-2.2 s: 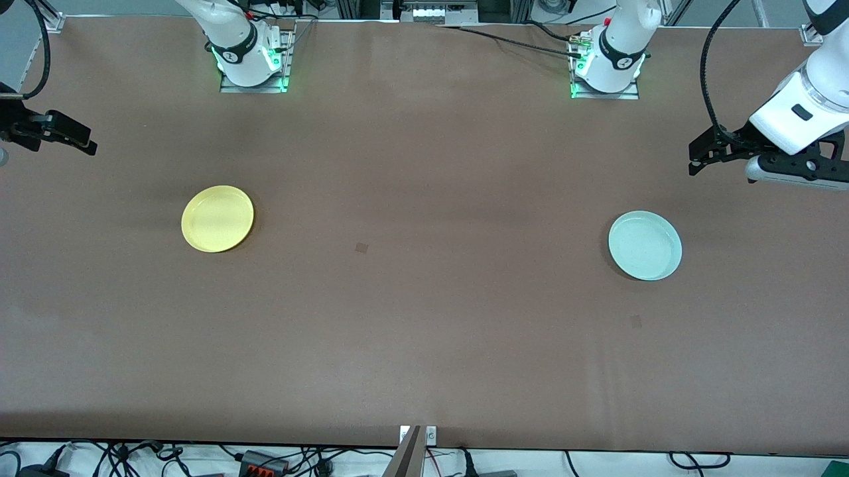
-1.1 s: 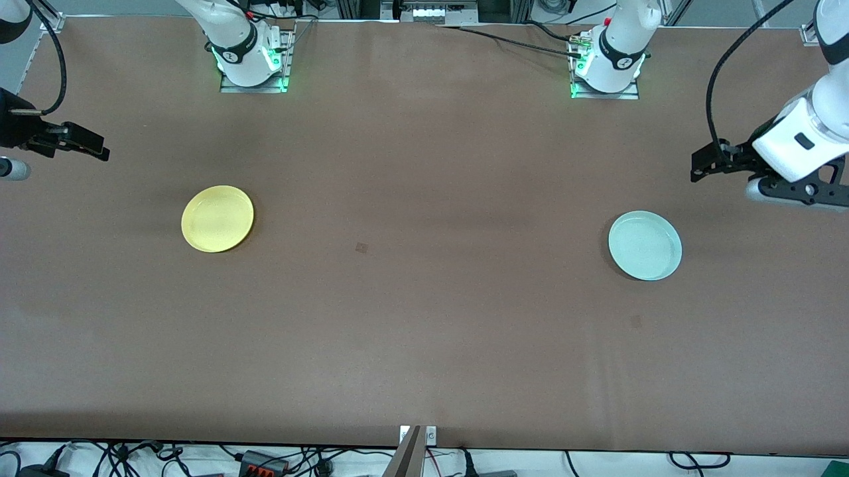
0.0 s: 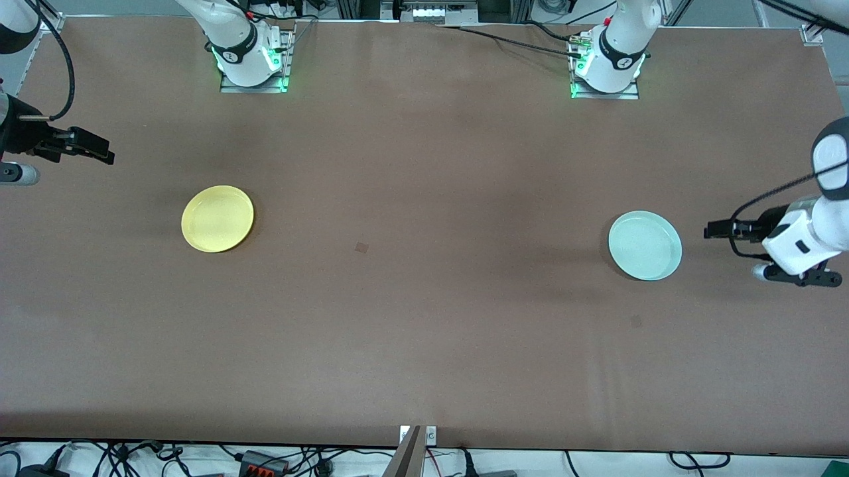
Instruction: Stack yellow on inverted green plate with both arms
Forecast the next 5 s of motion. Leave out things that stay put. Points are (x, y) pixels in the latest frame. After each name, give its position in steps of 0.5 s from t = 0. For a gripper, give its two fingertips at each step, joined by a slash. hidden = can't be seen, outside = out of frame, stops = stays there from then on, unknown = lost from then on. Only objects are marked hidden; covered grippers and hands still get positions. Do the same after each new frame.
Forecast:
pale green plate: (645, 245) (645, 245) (645, 245) (645, 245) (645, 245) (643, 246) (639, 246) (608, 237) (570, 225) (553, 225) (546, 231)
robot's left gripper: (706, 232)/(748, 236) (691, 252)/(726, 257) (671, 247)/(701, 253) (671, 251)/(688, 257) (672, 252)/(677, 254) (680, 258)/(681, 258) (686, 258)/(687, 258) (649, 239)/(650, 239) (601, 206)/(602, 206) (572, 202)/(572, 202) (560, 207)/(561, 207)
robot's right gripper: (60, 157)/(110, 159) (65, 163)/(113, 165) (46, 173)/(98, 175) (46, 168)/(99, 168) stops

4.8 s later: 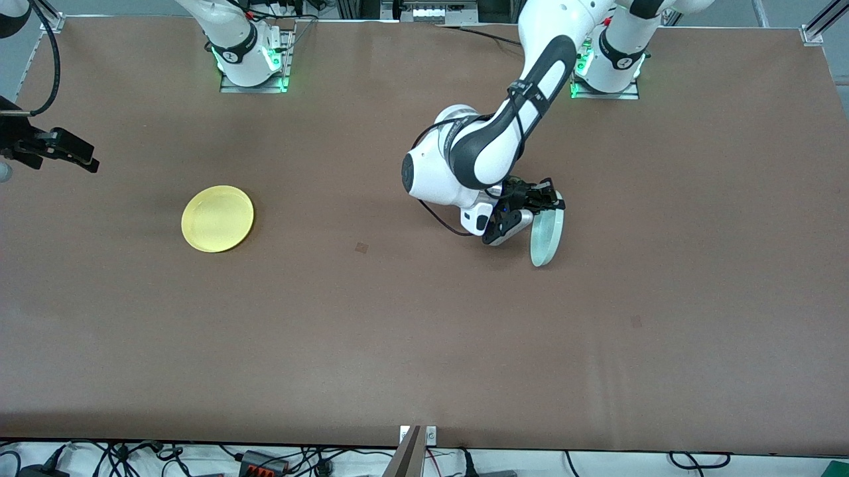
pale green plate: (547, 229) (545, 233) (542, 234) (519, 237) (500, 244) stops
yellow plate: (218, 219) (218, 219) (218, 219) (218, 219) (218, 219) (218, 219) (218, 219) (216, 221) (240, 231) (332, 225) (407, 219)
robot's left gripper: (562, 206)/(563, 205) (559, 208)/(560, 207) (553, 207)/(555, 205) (516, 225)/(536, 211) (445, 222)/(480, 210) (462, 233)/(502, 227) (560, 254)/(607, 263) (634, 228)/(682, 239) (674, 199)/(728, 208) (698, 171)/(751, 177) (707, 168)/(761, 173)
robot's right gripper: (42, 165)/(94, 168) (41, 165)/(90, 169) (47, 169)/(95, 173) (106, 192)/(147, 196) (135, 199)/(169, 205) (159, 209)/(189, 215) (178, 211)/(188, 213) (181, 210)/(182, 210) (200, 222)/(201, 222) (293, 213)/(294, 213) (371, 211)/(372, 211)

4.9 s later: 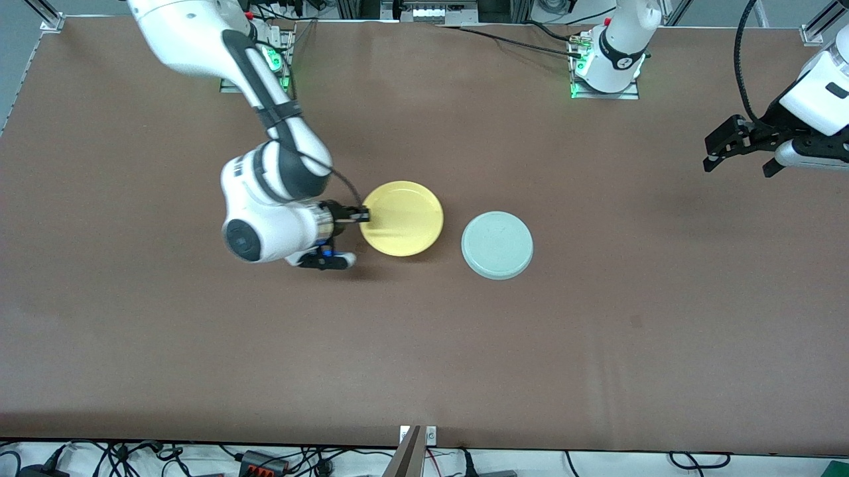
yellow plate: (401, 219) (459, 220) (493, 222) (496, 228) (497, 231) stops
robot's right gripper: (364, 210)/(365, 210) (424, 208)/(425, 209) (456, 208)/(457, 208) (462, 211)/(463, 211) (465, 215)/(466, 215) (460, 217)/(477, 223) (400, 223)/(433, 235) (261, 245)/(297, 257) (210, 260)/(252, 268) (124, 255)/(171, 259) (60, 235)/(112, 238)

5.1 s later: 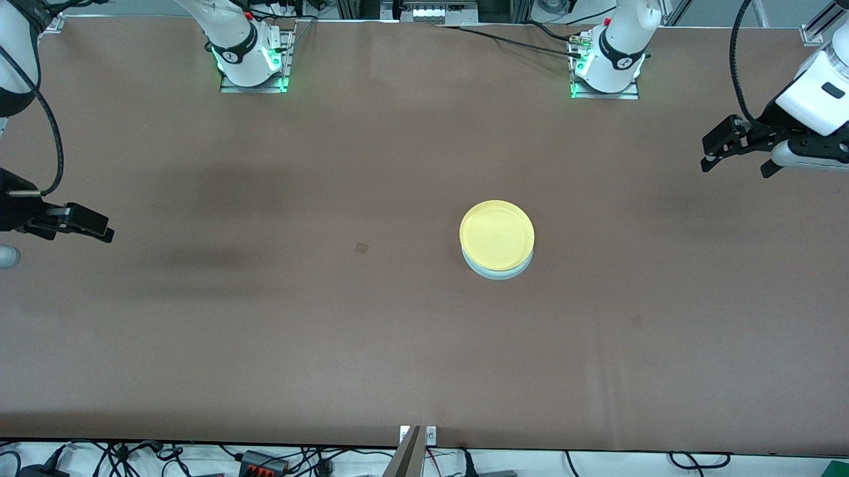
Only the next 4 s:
robot's right gripper: (56, 234)/(109, 237) (55, 213)/(108, 213) (70, 181)/(122, 182) (70, 177)/(121, 178) (72, 178)/(124, 178) (77, 178)/(129, 178) (71, 175)/(123, 176) (76, 175)/(127, 175) (78, 165)/(129, 166)

